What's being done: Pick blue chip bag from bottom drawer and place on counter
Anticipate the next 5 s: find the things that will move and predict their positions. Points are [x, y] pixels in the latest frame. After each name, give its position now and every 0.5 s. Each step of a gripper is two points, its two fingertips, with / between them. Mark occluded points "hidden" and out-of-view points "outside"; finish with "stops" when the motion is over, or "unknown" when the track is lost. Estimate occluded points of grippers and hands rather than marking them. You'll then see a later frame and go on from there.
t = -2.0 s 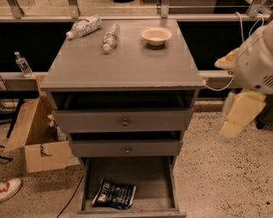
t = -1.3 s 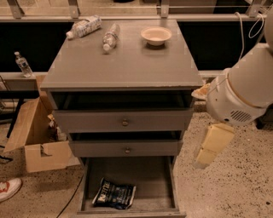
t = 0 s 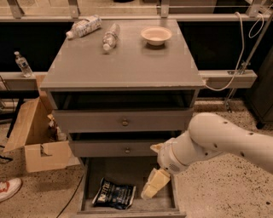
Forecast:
robot gripper with yellow fingers: [144, 198]/[151, 147] [143, 198]/[150, 149] [142, 198]/[149, 152] [138, 203]/[147, 162] [134, 207]/[145, 169] [133, 207]/[143, 170] [130, 205]/[140, 171] [127, 204]/[137, 172] [125, 204]/[135, 173] [123, 205]/[132, 174] [118, 206]/[127, 174]

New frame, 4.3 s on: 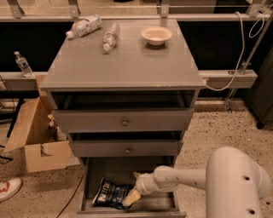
blue chip bag: [115, 195] [115, 195] [115, 195] [115, 195] [115, 195] [115, 194] [117, 194] [124, 183] [129, 181] [129, 178] [130, 174]
robot gripper with yellow fingers: [124, 205]/[134, 173] [120, 205]/[129, 174] [116, 206]/[125, 175] [113, 206]/[121, 175] [110, 204]/[117, 180] [111, 199]/[117, 183] [114, 197]/[118, 186] [121, 187]/[125, 176] [127, 186]/[129, 175] [127, 183]/[130, 171] [128, 179]/[130, 167]

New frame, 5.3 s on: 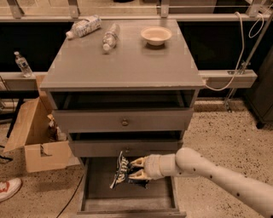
blue chip bag: [131, 172] [131, 169] [134, 162] [136, 149] [138, 138] [143, 115] [149, 86] [152, 67] [150, 55] [143, 47] [138, 43]
robot gripper with yellow fingers: [129, 177]/[131, 164] [130, 173]/[131, 160] [132, 166]/[133, 152] [134, 153]/[134, 137] [135, 142]/[136, 126] [140, 120]/[141, 104] [145, 92]/[147, 74] [147, 73]/[150, 55] [145, 60]/[147, 41] [139, 52]/[141, 34] [134, 46]/[137, 32]

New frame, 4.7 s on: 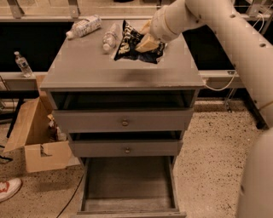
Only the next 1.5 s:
blue chip bag: [139, 45] [137, 41] [136, 38] [132, 52]
robot gripper with yellow fingers: [136, 49]/[139, 33] [133, 45]/[136, 31] [133, 41]/[136, 29] [133, 50]/[137, 35]

